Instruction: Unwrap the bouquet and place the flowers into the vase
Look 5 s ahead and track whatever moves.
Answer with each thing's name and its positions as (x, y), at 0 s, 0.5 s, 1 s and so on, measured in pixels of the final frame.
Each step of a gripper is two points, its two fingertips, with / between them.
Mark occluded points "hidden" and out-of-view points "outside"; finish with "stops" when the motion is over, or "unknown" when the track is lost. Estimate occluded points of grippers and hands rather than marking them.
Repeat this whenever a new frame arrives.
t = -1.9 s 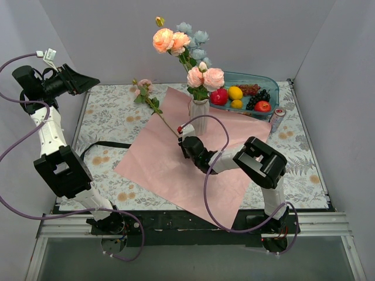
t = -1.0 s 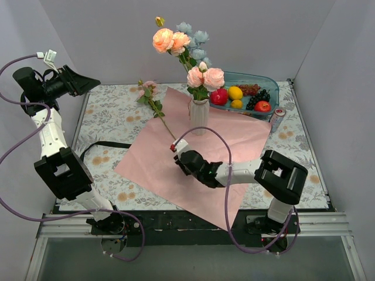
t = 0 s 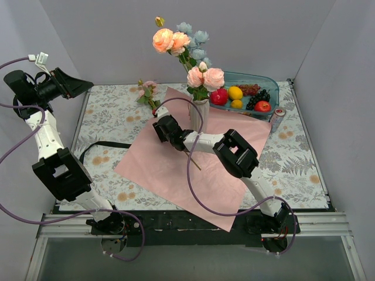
pink rose stem with leaves: (164, 120) (160, 121) (149, 109) (131, 80) (151, 58) (215, 36) (242, 29) (234, 19) (228, 13) (222, 16) (216, 23)
robot's left gripper: (87, 84)/(93, 83) (86, 84)/(92, 83) (87, 85)/(92, 85) (88, 85)/(94, 87) (105, 74)/(113, 87) (103, 76)/(110, 84) (101, 75)/(108, 82) (98, 73)/(105, 81) (96, 73)/(103, 80) (95, 73)/(102, 80) (92, 73)/(100, 80)
robot's right gripper: (162, 133)/(169, 129) (164, 132)/(164, 132) (159, 130)/(159, 130) (140, 93)/(140, 93) (134, 93)/(134, 93) (208, 40)/(208, 40) (240, 42)/(240, 42) (225, 43)/(225, 43) (225, 31)/(225, 31) (221, 21)/(221, 21) (216, 24)/(216, 24)

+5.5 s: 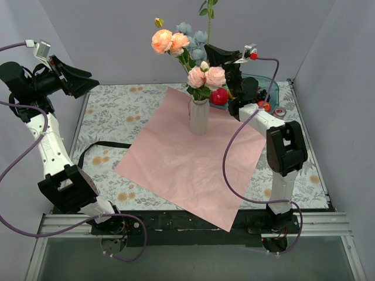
pink rose stem with leaves: (209, 29) (206, 34) (204, 42) (209, 51) (212, 52) (213, 51) (211, 52) (210, 54) stops
robot's left gripper: (91, 73)/(98, 80) (90, 73)/(98, 80) (90, 72)/(98, 80) (90, 72)/(98, 80) (92, 77)/(99, 83) (92, 79)/(100, 84) (92, 80)/(101, 85) (92, 81)/(101, 86) (92, 81)/(101, 86) (92, 80)/(101, 85) (93, 85)/(103, 86)
robot's right gripper: (207, 44)/(207, 44) (205, 50)/(205, 50) (202, 52)/(205, 51) (208, 48)/(214, 44) (229, 44)/(231, 42) (212, 44)/(221, 37) (209, 42)/(216, 37) (209, 41)/(211, 39) (214, 43)/(215, 41) (211, 61)/(220, 46) (234, 74)/(254, 66)

